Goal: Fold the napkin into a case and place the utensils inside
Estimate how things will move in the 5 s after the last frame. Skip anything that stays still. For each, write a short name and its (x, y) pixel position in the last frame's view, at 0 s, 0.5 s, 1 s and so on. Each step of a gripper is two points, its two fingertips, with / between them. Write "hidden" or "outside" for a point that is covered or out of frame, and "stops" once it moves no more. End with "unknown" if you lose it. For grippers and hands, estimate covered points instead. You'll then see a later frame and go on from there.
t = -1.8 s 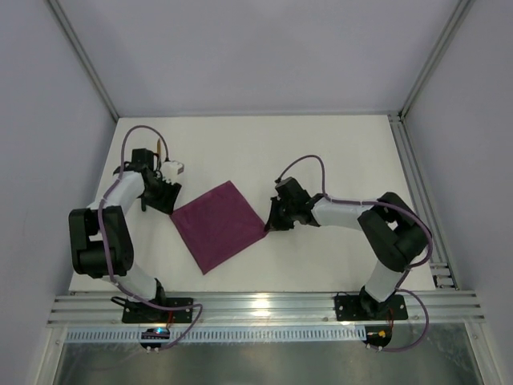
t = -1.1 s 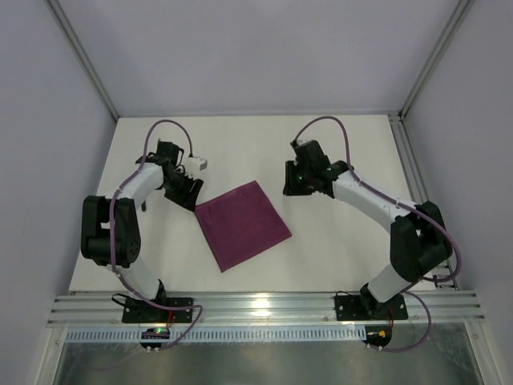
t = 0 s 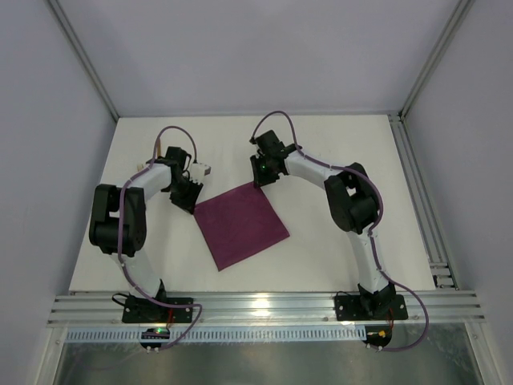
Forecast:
robot's left gripper: (190, 212)/(193, 213) (190, 212)/(193, 213) (190, 212)/(193, 213) (190, 212)/(193, 213) (190, 212)/(193, 213) (190, 212)/(193, 213) (190, 212)/(193, 213) (189, 211)/(193, 213) (184, 209)/(190, 212) (181, 206)/(189, 210) (185, 208)/(195, 213)
robot's right gripper: (255, 188)/(258, 187) (256, 188)/(256, 188) (254, 189)/(254, 189) (249, 189)/(249, 189) (229, 239)/(229, 239) (219, 253)/(219, 253) (222, 263)/(222, 263) (219, 264)/(219, 264) (215, 270)/(220, 263) (215, 263)/(215, 263) (217, 269)/(217, 269)

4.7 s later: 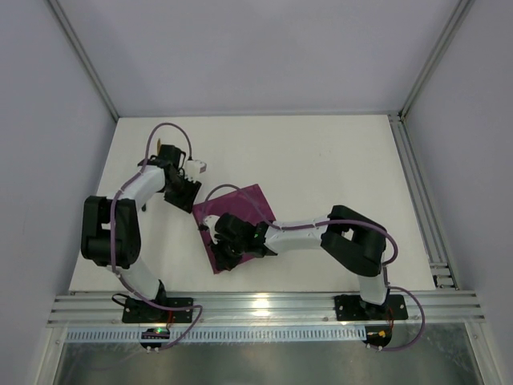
robot's left gripper: (183, 208)/(191, 212) (187, 208)/(197, 214) (190, 208)/(199, 213) (191, 213)/(195, 215) (191, 213)/(195, 215) (191, 213)/(196, 215) (192, 213)/(195, 214) (193, 213)/(193, 213) (192, 212)/(192, 212) (192, 211)/(192, 212) (185, 209)/(190, 212)
robot's right gripper: (217, 268)/(217, 268) (215, 268)/(216, 267) (250, 237)/(254, 236) (277, 245)/(278, 245) (284, 239)/(290, 240) (282, 247)/(287, 250) (282, 247)/(282, 248) (282, 241)/(282, 241) (286, 239)/(288, 240) (284, 228)/(288, 230) (218, 244)/(228, 236)

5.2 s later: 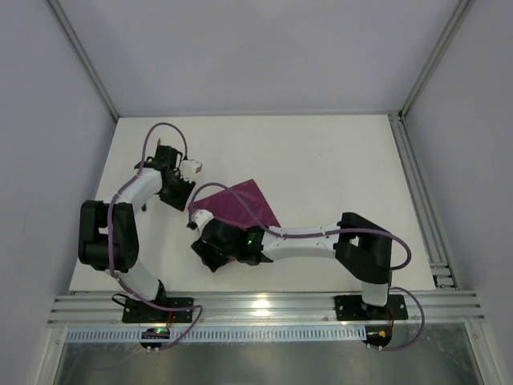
robot's left gripper: (178, 207)/(184, 210) (177, 209)/(183, 212) (177, 207)/(184, 211) (198, 216)/(206, 225) (218, 246)/(221, 266) (214, 252)/(216, 272) (216, 253)/(217, 271) (220, 251)/(220, 271) (217, 259)/(216, 270) (220, 259)/(220, 259) (221, 252)/(221, 252)
robot's right gripper: (205, 261)/(215, 249) (206, 274)/(217, 259) (244, 244)/(260, 238) (286, 236)/(302, 238) (285, 235)/(300, 237) (285, 236)/(300, 237) (284, 236)/(299, 238) (285, 236)/(300, 237) (285, 236)/(300, 237) (282, 234)/(299, 237) (268, 239)/(283, 251)

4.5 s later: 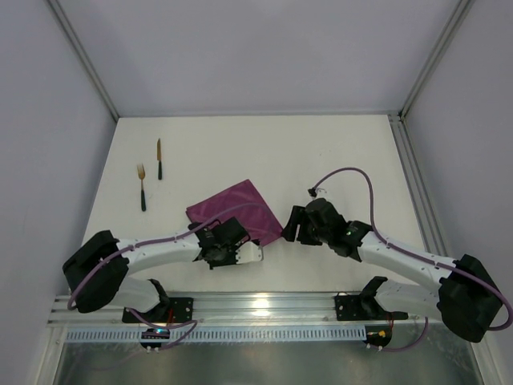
robot's left gripper: (220, 259)/(220, 259) (221, 252)/(221, 252) (221, 250)/(221, 250) (221, 249)/(221, 249) (219, 253)/(219, 253) (217, 258)/(217, 262) (214, 254)/(216, 270) (218, 248)/(221, 265) (232, 260)/(230, 283) (238, 257)/(237, 275) (236, 259)/(234, 276)
robot's right gripper: (282, 234)/(299, 236) (270, 240)/(285, 251) (258, 231)/(268, 247) (260, 224)/(266, 239) (265, 229)/(267, 234) (264, 232)/(264, 232) (267, 233)/(267, 233) stops

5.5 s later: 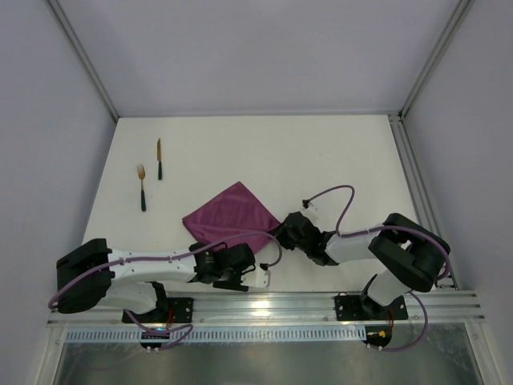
purple cloth napkin: (232, 227) (237, 222) (245, 216) (288, 220) (330, 224) (348, 229) (308, 212) (280, 199) (272, 197) stops
robot's left gripper: (230, 261)/(228, 278) (228, 267)/(228, 267) (235, 246)/(235, 246) (271, 225)/(271, 225) (316, 228)/(316, 228) (325, 218)/(325, 218) (264, 197)/(264, 197) (238, 197)/(242, 197) (220, 190)/(233, 191) (217, 192)/(223, 194) (218, 197)/(225, 199)
robot's right gripper: (269, 233)/(269, 233) (270, 234)/(270, 234) (281, 208)/(281, 208) (323, 187)/(323, 187) (374, 199)/(374, 199) (375, 192)/(375, 192) (303, 169)/(303, 169) (261, 162)/(275, 163) (280, 167)/(291, 167) (258, 221)/(262, 220) (262, 237)/(265, 237)

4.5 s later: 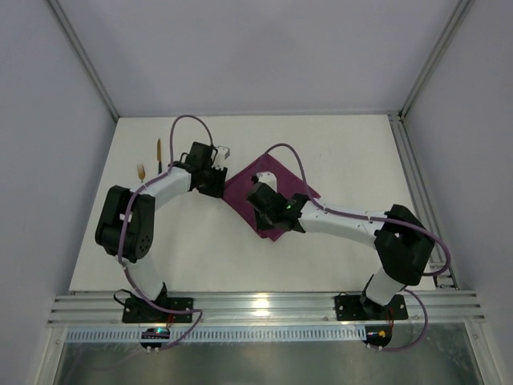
robot's left gripper: (217, 193)/(223, 195) (219, 197)/(225, 199) (221, 197)/(227, 199) (223, 199)/(223, 199) (221, 192)/(221, 192) (224, 194)/(228, 198) (226, 202)/(226, 207) (229, 198)/(228, 202) (228, 197)/(227, 200) (227, 194)/(227, 194) (224, 188)/(224, 188)
robot's right gripper: (258, 222)/(262, 221) (262, 238)/(265, 238) (260, 238)/(266, 239) (268, 235)/(268, 235) stops

